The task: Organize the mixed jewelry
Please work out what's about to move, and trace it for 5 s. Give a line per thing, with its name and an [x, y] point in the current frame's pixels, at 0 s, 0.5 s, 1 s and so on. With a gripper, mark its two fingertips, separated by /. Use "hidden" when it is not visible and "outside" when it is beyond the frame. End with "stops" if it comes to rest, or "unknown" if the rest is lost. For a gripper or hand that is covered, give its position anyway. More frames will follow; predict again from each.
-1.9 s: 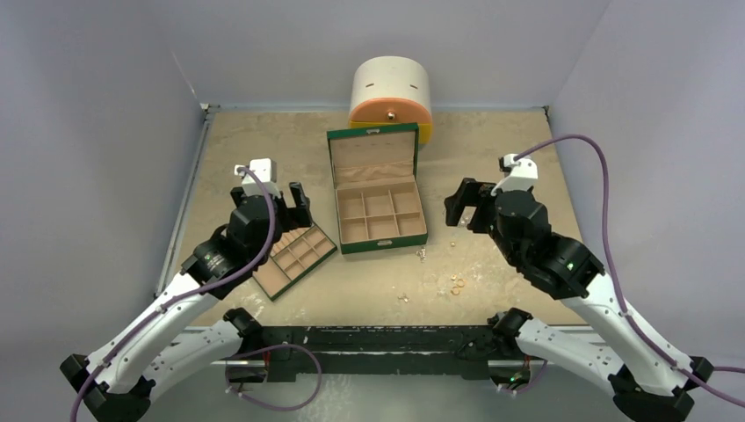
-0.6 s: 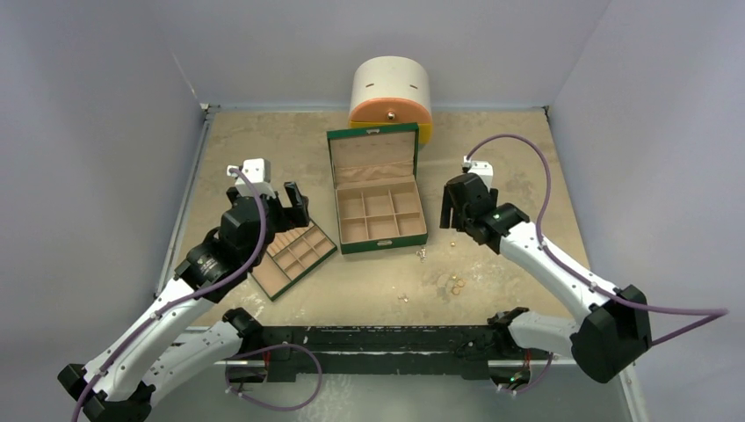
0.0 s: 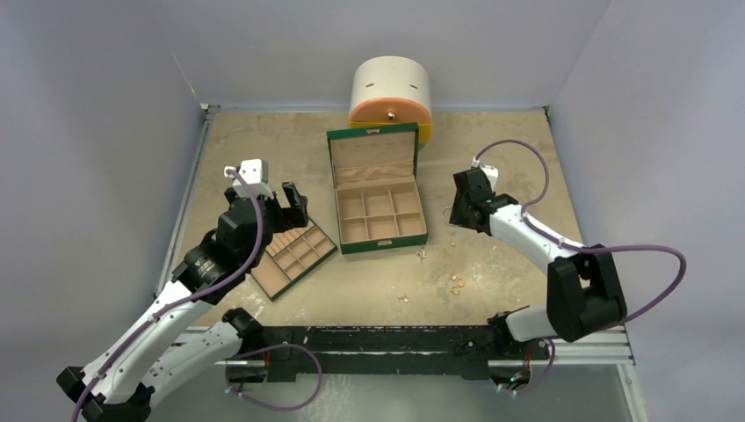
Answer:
thin silver bracelet: [454, 217] [454, 217] [454, 217] [454, 216] [450, 210] [443, 196] [415, 194] [378, 201] stops
robot's right gripper: [458, 219]/[473, 222] [459, 218]/[469, 221] [460, 220]/[466, 222] [461, 221]/[464, 222] [464, 218]/[464, 218] [468, 200]/[468, 200] [424, 195]/[424, 195] [393, 200]/[393, 200] stops

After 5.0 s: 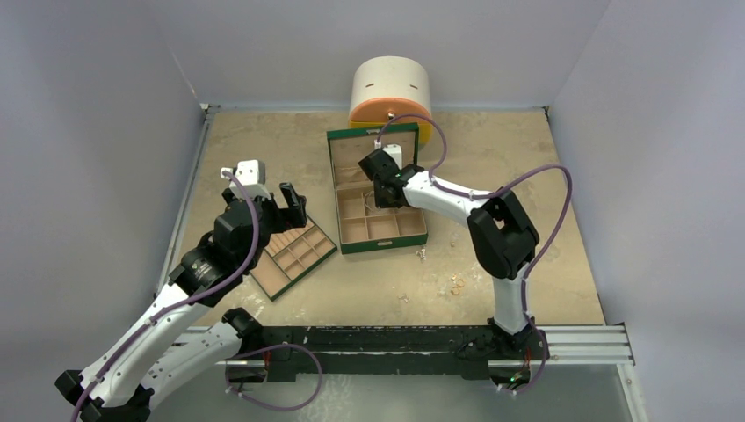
green and beige divided tray: [289, 254] [289, 254] [289, 254] [289, 254] [289, 254] [289, 254] [289, 254] [289, 254] [289, 254] [290, 250] [289, 224]
robot's left gripper: [267, 199]/[302, 196] [267, 199]/[303, 196] [267, 199]/[303, 196] [257, 201]/[295, 193] [256, 231]/[287, 214] [260, 260]/[285, 244] [267, 267]/[285, 255] [270, 268]/[280, 260] [274, 264]/[277, 262] [274, 260]/[276, 259] [270, 235]/[272, 234]
robot's right gripper: [388, 201]/[388, 201] [384, 201]/[390, 201] [393, 197]/[401, 197] [423, 207]/[433, 207] [432, 216]/[442, 216] [426, 221]/[437, 220] stops

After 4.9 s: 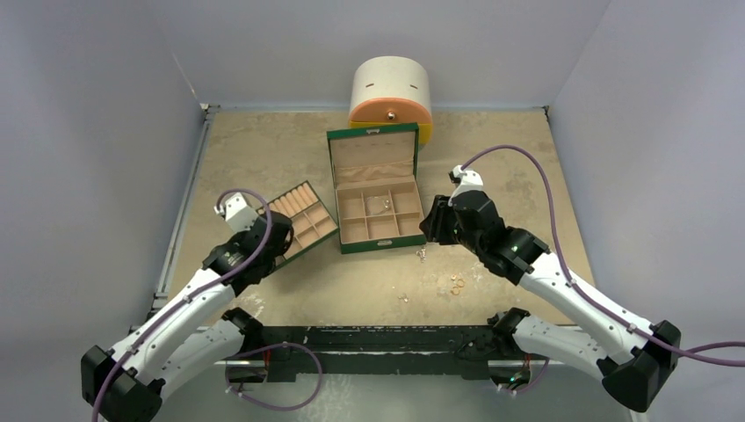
green and beige divided tray: [287, 226] [298, 213] [331, 213] [376, 217] [389, 206] [386, 204] [383, 208] stops
robot's left gripper: [271, 238]/[273, 237] [277, 220]/[280, 219] [313, 220]/[316, 219] [360, 219]/[362, 218] [372, 208]/[374, 207] [370, 206]/[373, 206] [368, 209]/[370, 208] [363, 213]/[365, 213] stops
robot's right gripper: [422, 224]/[432, 223] [430, 225]/[441, 225] [441, 225]/[452, 226] [457, 227]/[468, 229] [469, 227]/[479, 230] [468, 227]/[479, 230] [467, 227]/[477, 230] stops

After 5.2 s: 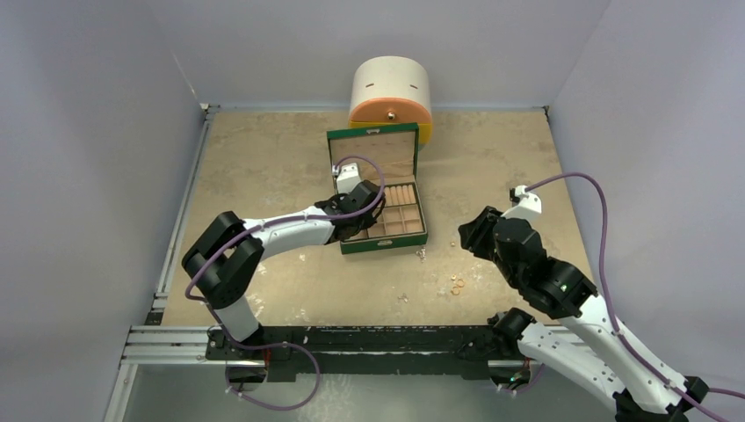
robot's left gripper: [361, 215]/[366, 214] [352, 212]/[366, 209] [339, 195]/[359, 191] [302, 188]/[336, 187] [285, 200]/[320, 201] stops
robot's right gripper: [461, 226]/[473, 230] [455, 228]/[468, 231] [451, 240]/[463, 243] [451, 255]/[462, 258] [451, 270]/[458, 272] [453, 274]/[458, 275] [455, 270]/[458, 271] [456, 272]/[458, 273] [457, 272]/[457, 272] [455, 260]/[455, 260] [437, 214]/[437, 214]

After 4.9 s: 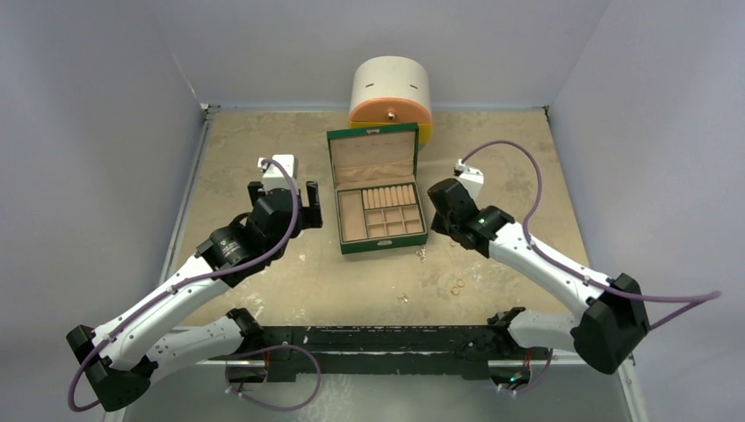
robot's right gripper: [440, 220]/[440, 220] [419, 202]/[419, 202] [411, 206]/[411, 206] [408, 209]/[411, 209] [417, 197]/[422, 198] [455, 217]/[460, 218] [451, 238]/[457, 239] [451, 238]/[455, 240] [455, 244]/[456, 245] [455, 242]/[456, 243] [451, 238]/[454, 239]

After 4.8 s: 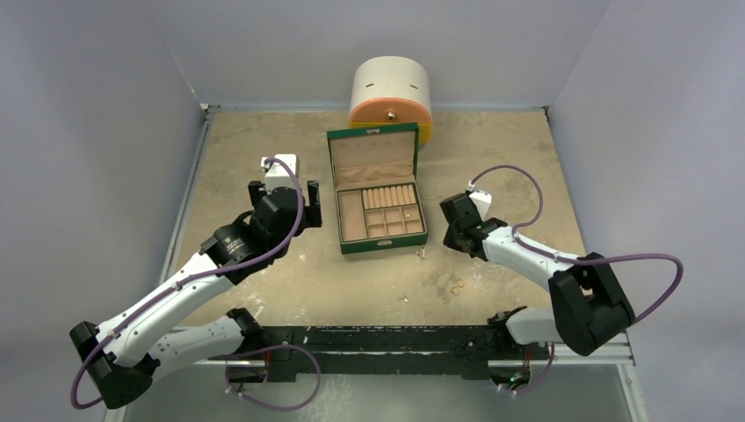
robot's right gripper: [452, 240]/[455, 241] [451, 240]/[454, 241] [450, 238]/[453, 239] [453, 238]/[453, 238] [453, 237]/[453, 237] [450, 221]/[450, 221] [423, 203]/[423, 203] [415, 208]/[415, 208] [413, 207]/[414, 207] [416, 203]/[419, 203] [432, 220]/[436, 221]

